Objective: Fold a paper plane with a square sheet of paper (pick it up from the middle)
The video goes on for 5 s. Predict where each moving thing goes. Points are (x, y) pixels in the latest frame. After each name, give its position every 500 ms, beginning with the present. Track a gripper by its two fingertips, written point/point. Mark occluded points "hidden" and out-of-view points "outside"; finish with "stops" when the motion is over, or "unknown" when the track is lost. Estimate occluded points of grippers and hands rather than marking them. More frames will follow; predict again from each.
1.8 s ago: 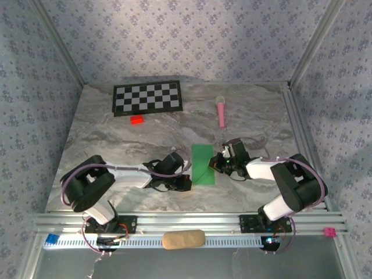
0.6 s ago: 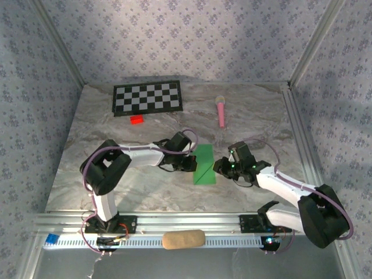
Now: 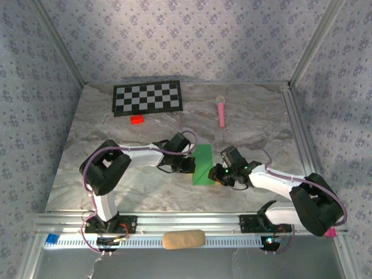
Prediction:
green paper sheet: (203, 164) (202, 165) (202, 164) (201, 164) (201, 164) (201, 164) (201, 164) (201, 164) (208, 161) (215, 157) (221, 153)
robot's left gripper: (194, 171)/(194, 171) (194, 172)/(194, 172) (194, 173)/(194, 173) (194, 173)/(194, 173) (194, 173)/(194, 173) (194, 173)/(194, 173) (194, 173)/(194, 173) (194, 173)/(194, 173) (190, 167)/(193, 167) (172, 159)/(177, 159) (155, 157)/(168, 154)
robot's right gripper: (209, 177)/(214, 179) (209, 178)/(214, 180) (204, 170)/(210, 173) (204, 163)/(210, 167) (200, 161)/(206, 163) (201, 160)/(206, 162) (201, 160)/(204, 161) (201, 160)/(203, 161) (203, 157)/(203, 157) (211, 154)/(211, 154) (223, 152)/(223, 152)

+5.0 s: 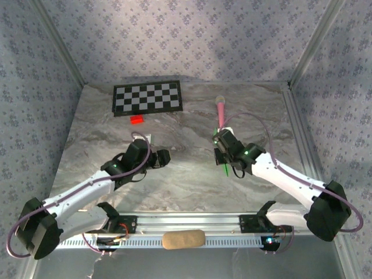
green paper sheet: (221, 153) (216, 153) (210, 152) (199, 161) (196, 163) stops
robot's left gripper: (156, 157)/(168, 154) (143, 154)/(161, 149) (134, 157)/(150, 148) (129, 159)/(145, 149) (142, 161)/(155, 153) (166, 161)/(176, 157) (177, 164)/(187, 160) (179, 166)/(187, 162) (181, 166)/(188, 163) (183, 166)/(188, 162) (184, 165)/(189, 162)
robot's right gripper: (223, 152)/(223, 152) (225, 151)/(225, 151) (218, 154)/(218, 154) (194, 162)/(195, 162) (186, 161)/(194, 159) (205, 159)/(206, 159) (203, 164)/(203, 164) stops

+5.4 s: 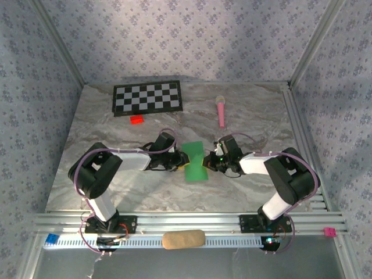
green paper sheet: (195, 161) (195, 161) (194, 161) (194, 161) (194, 161) (194, 161) (193, 161) (192, 160) (190, 161) (189, 164) (188, 166)
robot's left gripper: (185, 165)/(189, 162) (186, 164)/(187, 163) (185, 163)/(185, 162) (184, 163)/(185, 163) (184, 163)/(185, 162) (184, 163)/(185, 162) (184, 163)/(185, 162) (180, 163)/(183, 160) (168, 156)/(173, 152) (181, 148)/(184, 146) (188, 156)/(190, 156)
robot's right gripper: (203, 165)/(203, 165) (204, 165)/(206, 166) (199, 165)/(208, 162) (186, 182)/(192, 173) (187, 181)/(192, 173) (186, 178)/(190, 173) (188, 175)/(189, 174) (190, 173)/(190, 173) (187, 173)/(187, 173) (185, 174)/(185, 174) (184, 176)/(184, 176)

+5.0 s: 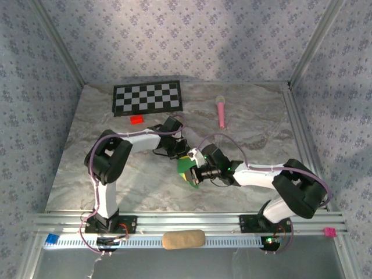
robot's right gripper: (184, 176)/(184, 176) (186, 173)/(187, 173) (192, 173)/(192, 173) (194, 172)/(194, 172) stops

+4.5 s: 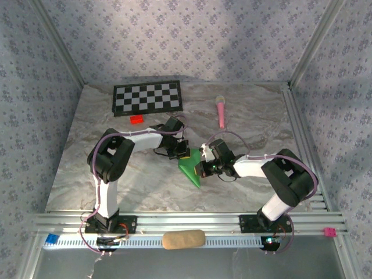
robot's left gripper: (188, 157)/(189, 157) (188, 155)/(190, 154) (184, 157)/(184, 157) (188, 167)/(188, 167) (189, 169)/(189, 169) (189, 171)/(189, 170) stops
robot's right gripper: (196, 171)/(196, 171) (196, 170)/(196, 170) (196, 170)/(196, 170) (196, 170)/(196, 170) (196, 171)/(196, 171) (196, 171)/(196, 171) (196, 171)/(196, 170) (197, 164)/(203, 163) (190, 178)/(190, 178) (190, 181)/(190, 181) (191, 182)/(191, 182)

